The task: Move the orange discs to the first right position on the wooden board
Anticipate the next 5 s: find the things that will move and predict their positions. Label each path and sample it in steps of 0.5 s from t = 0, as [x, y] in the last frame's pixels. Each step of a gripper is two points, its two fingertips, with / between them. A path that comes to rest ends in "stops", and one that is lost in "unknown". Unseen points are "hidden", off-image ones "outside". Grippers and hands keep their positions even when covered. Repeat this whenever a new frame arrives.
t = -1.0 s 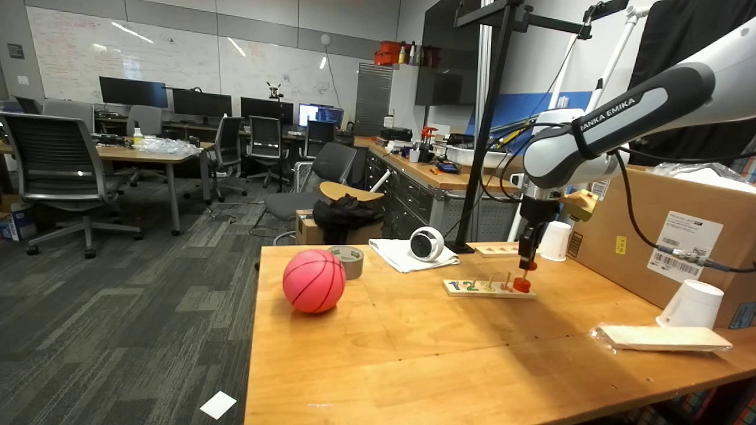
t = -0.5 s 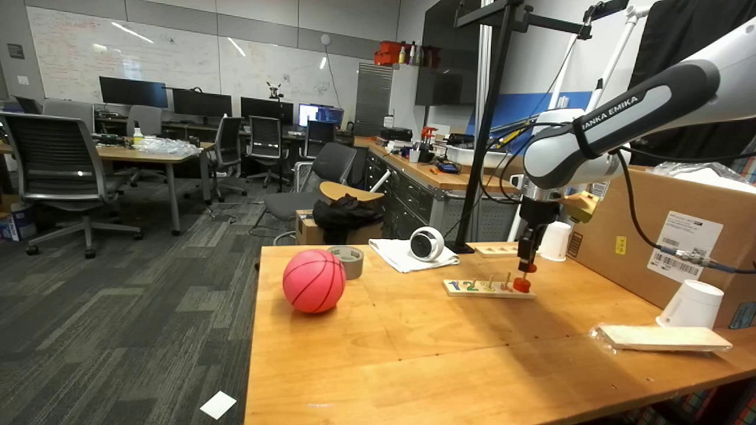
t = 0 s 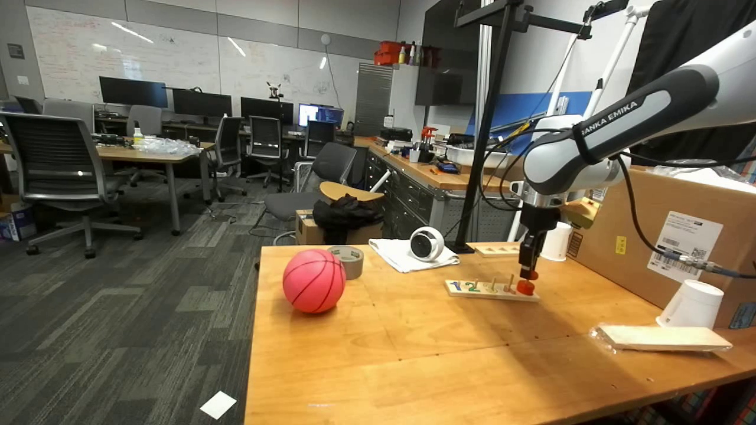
gripper: [530, 271]/[526, 277] [535, 271]/[525, 284] [547, 287]/[532, 300] stops

